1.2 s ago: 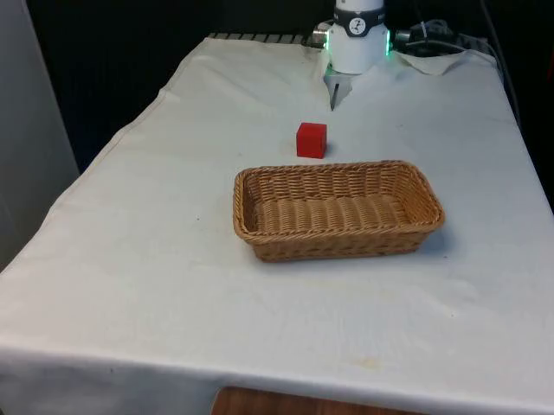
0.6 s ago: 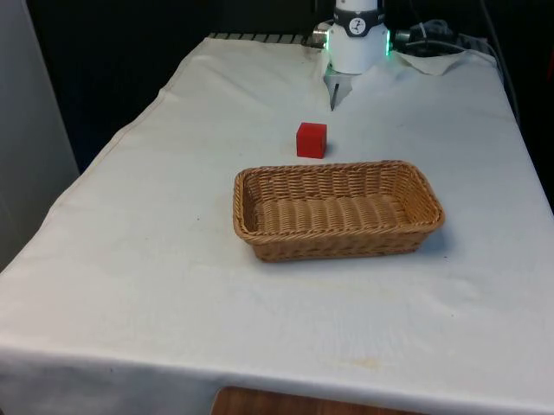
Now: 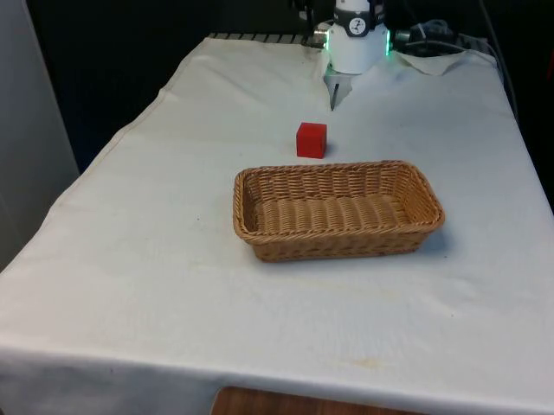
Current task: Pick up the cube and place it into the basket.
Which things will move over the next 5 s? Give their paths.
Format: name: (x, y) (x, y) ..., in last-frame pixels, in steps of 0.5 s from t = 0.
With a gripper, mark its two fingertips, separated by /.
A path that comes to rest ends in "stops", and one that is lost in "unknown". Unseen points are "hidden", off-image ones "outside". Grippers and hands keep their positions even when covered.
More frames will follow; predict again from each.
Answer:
black robot gripper: (311, 31)/(372, 30) (310, 49)/(368, 45) (312, 65)/(366, 61) (311, 79)/(363, 76) (309, 92)/(359, 91) (301, 107)/(351, 109) (293, 120)/(342, 125) (288, 125)/(336, 132) (283, 131)/(331, 138) (284, 133)/(329, 141) (289, 139)/(326, 146)

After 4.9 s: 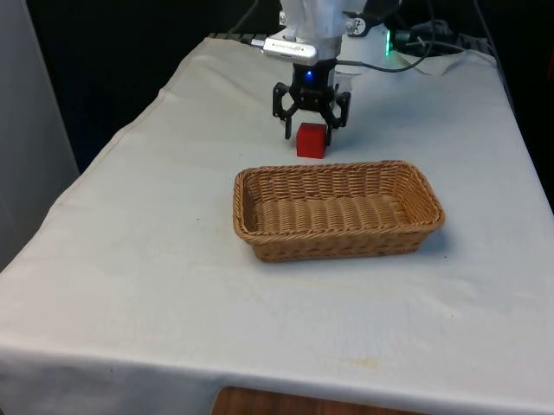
red cube: (312, 140) (307, 140) (310, 126) (312, 111) (317, 100) (321, 107) (329, 123) (332, 147) (332, 177) (332, 199) (330, 207)
black robot gripper: (287, 138)/(327, 145) (293, 141)/(322, 147) (295, 127)/(326, 132) (297, 113)/(329, 118) (301, 104)/(335, 108) (305, 110)/(340, 115) (312, 127)/(349, 132) (314, 151)/(352, 157) (314, 181)/(351, 186) (314, 199)/(351, 206) (307, 201)/(357, 210)

